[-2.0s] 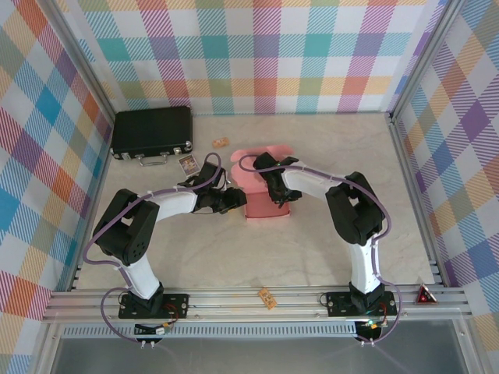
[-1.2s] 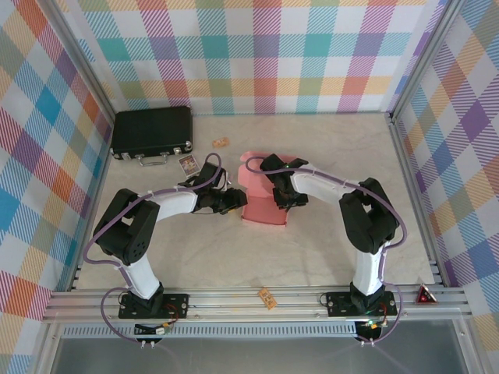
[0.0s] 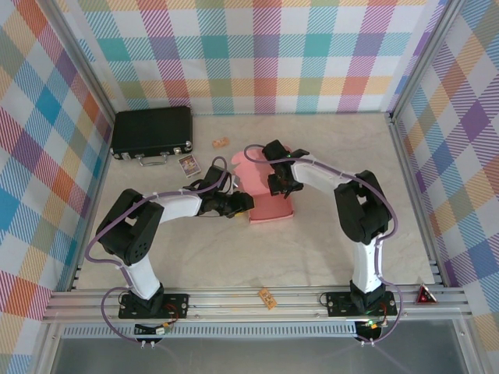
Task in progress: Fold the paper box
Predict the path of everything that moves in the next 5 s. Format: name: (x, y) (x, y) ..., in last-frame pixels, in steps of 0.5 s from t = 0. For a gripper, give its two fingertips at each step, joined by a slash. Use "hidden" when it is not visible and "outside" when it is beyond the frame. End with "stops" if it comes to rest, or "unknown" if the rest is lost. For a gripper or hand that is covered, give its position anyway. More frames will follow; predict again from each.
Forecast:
robot's left gripper: (246, 211)/(254, 207) (246, 210)/(254, 206) (247, 209)/(255, 206) (247, 210)/(255, 206) (247, 211)/(255, 207) (247, 212)/(254, 208) (247, 212)/(255, 208) (247, 212)/(255, 208) (247, 212)/(255, 208) (246, 210)/(255, 207) (233, 198)/(250, 196)
robot's right gripper: (277, 190)/(291, 187) (283, 199)/(296, 196) (288, 206)/(295, 205) (292, 209)/(295, 208) (293, 208)/(295, 208) (293, 208)/(296, 207) (296, 207)/(297, 207) (296, 207)/(298, 206) (294, 208)/(302, 206) (292, 203)/(302, 202) (295, 189)/(306, 189)

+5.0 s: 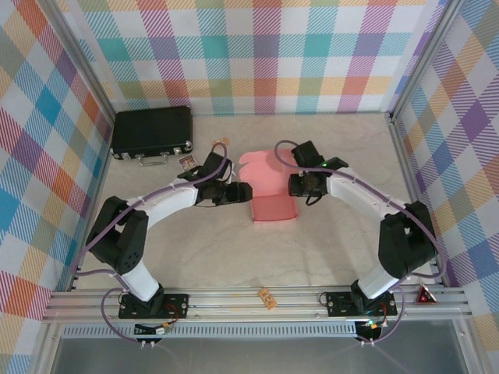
pink paper box: (271, 185) (271, 185) (271, 185) (271, 185) (271, 185) (271, 185) (272, 184) (270, 180) (265, 174) (262, 172) (260, 172)
robot's left gripper: (234, 199)/(250, 196) (228, 167)/(245, 172) (229, 165)/(245, 171) (236, 172)/(247, 176) (239, 169)/(248, 173) (240, 171)/(248, 174) (243, 171)/(246, 172) (244, 168)/(245, 169) (242, 161)/(243, 161) (238, 159)/(240, 159) (237, 160)/(239, 160)
robot's right gripper: (295, 189)/(306, 189) (302, 170)/(314, 168) (299, 169)/(310, 163) (295, 170)/(303, 165) (295, 170)/(301, 167) (295, 170)/(299, 168) (296, 169)/(298, 168) (294, 164)/(295, 163) (290, 161)/(291, 161) (286, 158)/(287, 158) (284, 159)/(287, 159)

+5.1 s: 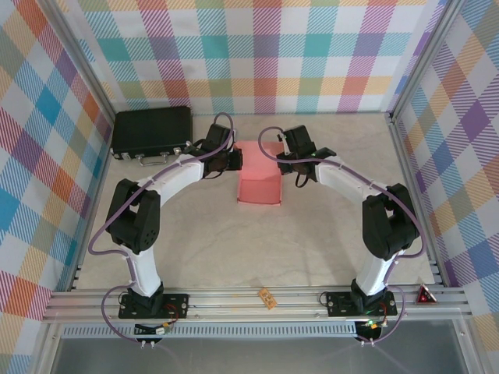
pink paper box: (260, 172) (259, 172) (259, 174) (259, 174) (258, 175) (258, 175) (258, 177) (259, 184) (259, 190) (260, 192) (259, 196)
robot's left gripper: (237, 160)/(239, 160) (237, 160)/(239, 160) (235, 163)/(238, 162) (236, 164)/(239, 164) (237, 165)/(239, 165) (238, 167)/(239, 167) (238, 173)/(239, 172) (238, 176)/(239, 176) (239, 182)/(241, 182) stops
robot's right gripper: (284, 160)/(287, 160) (282, 162)/(285, 162) (282, 162)/(284, 162) (280, 163)/(282, 163) (279, 164)/(281, 164) (279, 168)/(281, 169) (278, 171)/(280, 171) (279, 176)/(280, 176) (280, 184)/(282, 184) (279, 183)/(281, 182) (279, 187)/(281, 187)

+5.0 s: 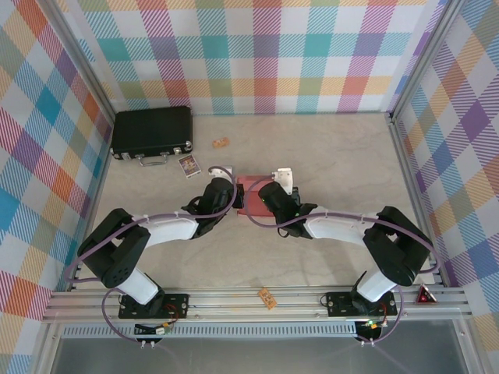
pink paper box: (259, 196) (259, 200) (259, 202) (260, 204) stops
robot's left gripper: (239, 186)/(241, 186) (239, 192)/(240, 192) (239, 197)/(241, 197) (240, 204)/(242, 205) (240, 208)/(243, 209) (238, 212)/(244, 212) (233, 216)/(243, 217) (223, 219)/(236, 222) (192, 218)/(209, 217) (189, 190)/(207, 187) (213, 191)/(230, 190)
robot's right gripper: (279, 187)/(281, 187) (278, 192)/(280, 192) (278, 199)/(280, 199) (279, 208)/(283, 208) (279, 215)/(285, 214) (279, 221)/(290, 220) (280, 225)/(295, 224) (292, 228)/(309, 228) (317, 222)/(335, 227) (314, 203)/(331, 206) (285, 194)/(300, 195)

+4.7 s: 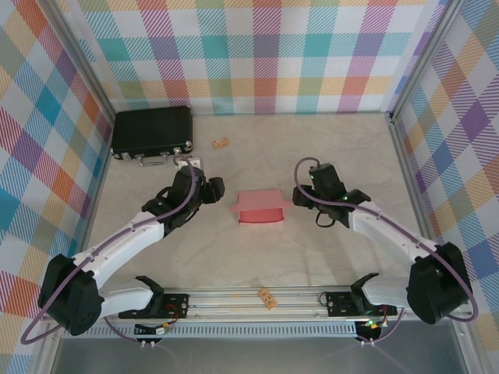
pink paper box: (261, 206) (261, 206) (261, 207) (261, 208) (259, 207) (258, 206) (256, 205) (255, 203) (253, 202) (253, 202) (250, 205)
robot's left gripper: (199, 185)/(217, 182) (218, 196)/(234, 195) (227, 207)/(239, 206) (231, 212)/(241, 211) (232, 213)/(241, 212) (233, 214)/(241, 213) (234, 216)/(243, 215) (233, 217)/(243, 215) (226, 204)/(240, 202) (224, 181)/(240, 182) (233, 186)/(246, 188)
robot's right gripper: (298, 194)/(314, 196) (281, 197)/(295, 197) (278, 204)/(292, 204) (276, 209)/(285, 209) (273, 207)/(282, 207) (272, 203)/(280, 202) (268, 199)/(277, 198) (267, 198)/(275, 196) (269, 192)/(279, 190) (279, 199)/(289, 197) (281, 216)/(291, 216)

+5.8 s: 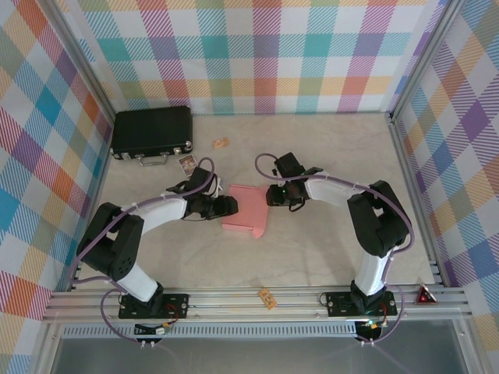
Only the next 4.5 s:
pink paper box: (246, 210) (246, 210) (246, 210) (246, 209) (245, 208) (244, 206) (242, 203) (239, 200) stops
robot's left gripper: (224, 213)/(236, 210) (220, 211)/(232, 207) (224, 208)/(228, 207) (224, 206)/(226, 206) (223, 206)/(226, 206) (224, 205)/(226, 204) (224, 205)/(227, 204) (225, 212)/(229, 211) stops
robot's right gripper: (270, 201)/(279, 201) (271, 197)/(282, 197) (261, 204)/(274, 207) (256, 203)/(266, 206) (252, 206)/(261, 210) (250, 203)/(257, 206) (243, 194)/(250, 196) (237, 191)/(244, 192) (232, 189)/(240, 190) (231, 187)/(239, 188)

